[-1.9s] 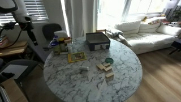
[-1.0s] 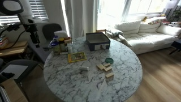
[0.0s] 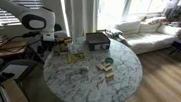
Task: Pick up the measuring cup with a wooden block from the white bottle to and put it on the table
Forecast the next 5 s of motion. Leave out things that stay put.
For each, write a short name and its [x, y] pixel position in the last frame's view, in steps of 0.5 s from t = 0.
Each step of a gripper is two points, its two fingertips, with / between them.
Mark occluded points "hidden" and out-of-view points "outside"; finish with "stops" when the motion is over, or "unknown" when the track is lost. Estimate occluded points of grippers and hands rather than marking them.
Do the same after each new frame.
gripper: [43, 57]/[50, 52] [42, 56]/[50, 51] [45, 54]/[53, 49] [50, 53]/[59, 50] [51, 53]/[61, 50] [56, 48]/[65, 47] [60, 46]/[69, 47] [61, 46]/[70, 47] [62, 47]/[70, 47] [65, 47]/[71, 48] [66, 47]/[71, 48]

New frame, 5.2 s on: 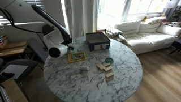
gripper: [66, 47]/[71, 48] [67, 47]/[70, 47] [68, 47]/[70, 47] [68, 47]/[70, 47] [66, 47]/[73, 47] [68, 46]/[71, 47] [68, 46]/[69, 46] [68, 46]/[69, 46] [68, 46]/[69, 46] [68, 46]/[69, 46] [69, 43]/[71, 43]

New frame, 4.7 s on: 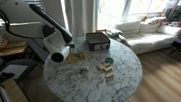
gripper: [68, 45]/[70, 45] [69, 43]/[71, 43] [66, 48]/[68, 47] [61, 53]/[63, 53] [56, 56]/[58, 56] [56, 58]/[58, 58] [56, 59]/[58, 58] [55, 60]/[57, 59] [56, 60]/[58, 59] [56, 60]/[58, 59] [54, 61]/[61, 59]

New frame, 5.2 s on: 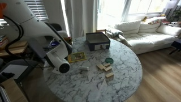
gripper: [54, 61]/[62, 58] [55, 61]/[63, 58] [54, 61]/[63, 57] [51, 58]/[60, 55] [52, 59]/[61, 56] [50, 62]/[59, 58] [42, 64]/[52, 61] [42, 64]/[52, 60] [44, 61]/[53, 58] [49, 61]/[56, 60] [53, 62]/[58, 61]

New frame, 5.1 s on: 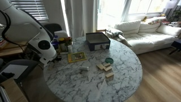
gripper: [54, 62]/[58, 61] [56, 62]/[58, 61] [55, 64]/[57, 63] [50, 66]/[53, 65] [48, 65]/[51, 64] [47, 66]/[50, 66] [47, 68]/[50, 68] [47, 68]/[50, 68] [48, 67]/[51, 67] [48, 68]/[52, 67] [45, 64]/[54, 64]

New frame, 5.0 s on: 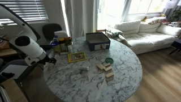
gripper: [45, 64]/[54, 64] [43, 55]/[53, 54] [44, 58]/[53, 57] [46, 60]/[55, 59] [48, 59]/[57, 58] [50, 57]/[55, 57] [53, 56]/[53, 56] [53, 56]/[55, 56] [50, 56]/[58, 56] [50, 55]/[55, 55] [53, 54]/[53, 54]

